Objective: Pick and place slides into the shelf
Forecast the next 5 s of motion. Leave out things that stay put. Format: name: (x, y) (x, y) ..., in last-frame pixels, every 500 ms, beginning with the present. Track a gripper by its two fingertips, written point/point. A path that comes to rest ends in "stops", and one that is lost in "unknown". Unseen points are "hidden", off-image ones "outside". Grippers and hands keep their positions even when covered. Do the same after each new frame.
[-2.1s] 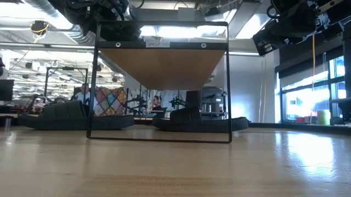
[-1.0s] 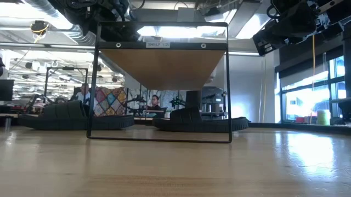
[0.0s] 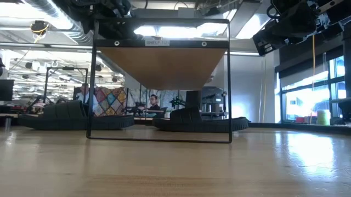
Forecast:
robot's left gripper: (156, 59)/(154, 62) (159, 56)/(157, 58) (162, 64)/(160, 66) (162, 64)/(160, 67) (161, 66)/(159, 68) (161, 66)/(158, 69) (159, 68)/(157, 71) (156, 65)/(154, 68) (148, 60)/(145, 62) (145, 53)/(143, 55) (141, 51)/(139, 51)
robot's right gripper: (270, 30)/(261, 35) (270, 30)/(261, 35) (271, 31)/(262, 37) (228, 24)/(225, 27) (197, 46)/(196, 49) (191, 67)/(191, 69) (189, 74)/(189, 76) (190, 76)/(190, 78) (189, 75)/(189, 77) (193, 63)/(192, 65) (220, 44)/(219, 47)

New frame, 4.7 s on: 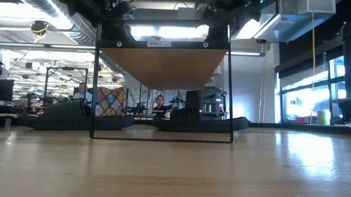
robot's left gripper: (142, 50)/(140, 51) (140, 50)/(137, 49) (115, 70)/(112, 68) (103, 72)/(99, 68) (78, 72)/(73, 69) (64, 88)/(56, 88) (53, 103)/(46, 104) (53, 103)/(42, 105) (44, 105)/(46, 103) (28, 105)/(40, 106) (34, 105)/(37, 106)
robot's right gripper: (197, 53)/(197, 55) (234, 49)/(233, 53) (244, 70)/(243, 73) (241, 69)/(240, 73) (234, 73)/(233, 76) (231, 82)/(230, 85) stops

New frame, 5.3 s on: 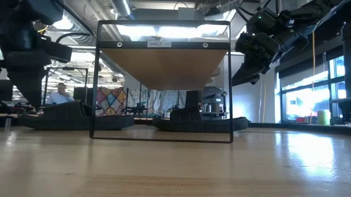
black slide sandal: (76, 118) (76, 118) (76, 118) (76, 118) (76, 118) (76, 118) (76, 118) (75, 118) (69, 118) (61, 117) (52, 116)
robot's left gripper: (36, 105)/(38, 106) (44, 104)/(33, 107) (49, 102)/(38, 106) (58, 98)/(47, 101) (86, 76)/(81, 74) (88, 79)/(79, 74) (91, 91)/(81, 88) (85, 103)/(74, 98) (76, 108)/(63, 104) (50, 106)/(39, 103) (49, 105)/(38, 103)

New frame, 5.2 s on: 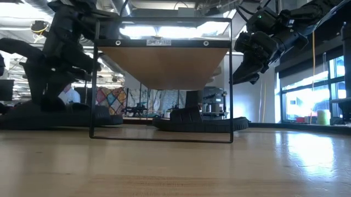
black slide sandal: (48, 116) (46, 111) (43, 109) (57, 84) (75, 53) (92, 23) (90, 21) (88, 20) (82, 15) (68, 10) (43, 8)
robot's left gripper: (45, 104)/(33, 102) (36, 102)/(22, 100) (28, 101)/(23, 100) (27, 91)/(27, 91) (61, 53)/(61, 53) (86, 19)/(86, 19) (87, 11)/(86, 11) (81, 8)/(81, 8) outside outside outside
robot's right gripper: (230, 80)/(229, 83) (230, 80)/(229, 83) (230, 80)/(229, 83) (230, 80)/(229, 83) (230, 80)/(229, 83) (220, 68)/(219, 71) (218, 44)/(216, 51) outside/(203, 8) outside outside outside

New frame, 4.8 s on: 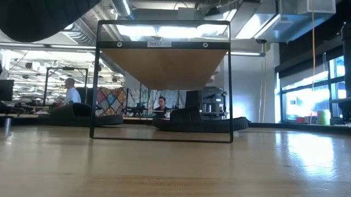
black slide sandal: (47, 8) (37, 7) (37, 6) (36, 5) (40, 6) (49, 8) (64, 12) (103, 14) (157, 10) (192, 5) (224, 10)

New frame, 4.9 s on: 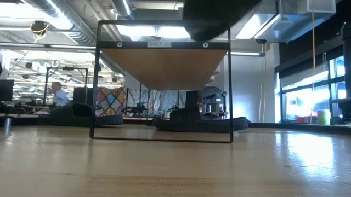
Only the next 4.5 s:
black slide sandal: (220, 11) (238, 7) hidden hidden (319, 26) (305, 60) (282, 77) (262, 90) (240, 101) (222, 109)
robot's right gripper: outside outside outside outside outside outside (335, 45)/(329, 42) (315, 63)/(310, 57) (290, 86)/(286, 80) (273, 101)/(268, 94)

